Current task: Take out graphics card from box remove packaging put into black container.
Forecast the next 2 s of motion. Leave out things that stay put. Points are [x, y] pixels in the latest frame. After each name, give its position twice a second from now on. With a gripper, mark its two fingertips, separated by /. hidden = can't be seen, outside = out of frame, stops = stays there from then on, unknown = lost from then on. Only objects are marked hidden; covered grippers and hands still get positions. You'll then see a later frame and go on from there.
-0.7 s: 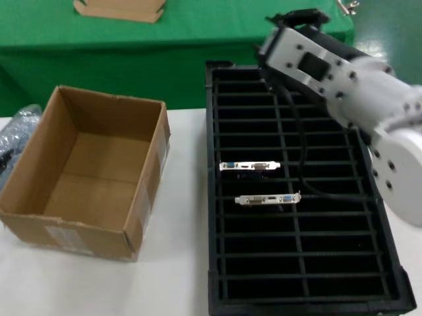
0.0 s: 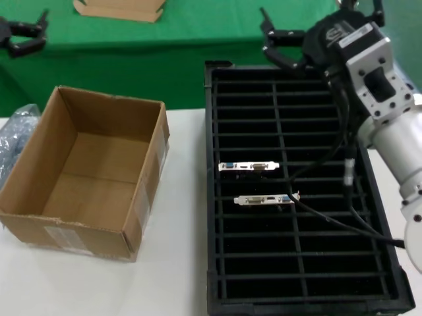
left gripper: [47, 11]/[0, 0] [61, 41]/[2, 14] [82, 84]/[8, 48] [96, 122]/[22, 99] [104, 157]/[29, 142]
right gripper: [262, 8]/[342, 0] [263, 35]/[349, 10] [278, 73]/[361, 36] [298, 109]/[377, 82] [320, 145]/[398, 127]

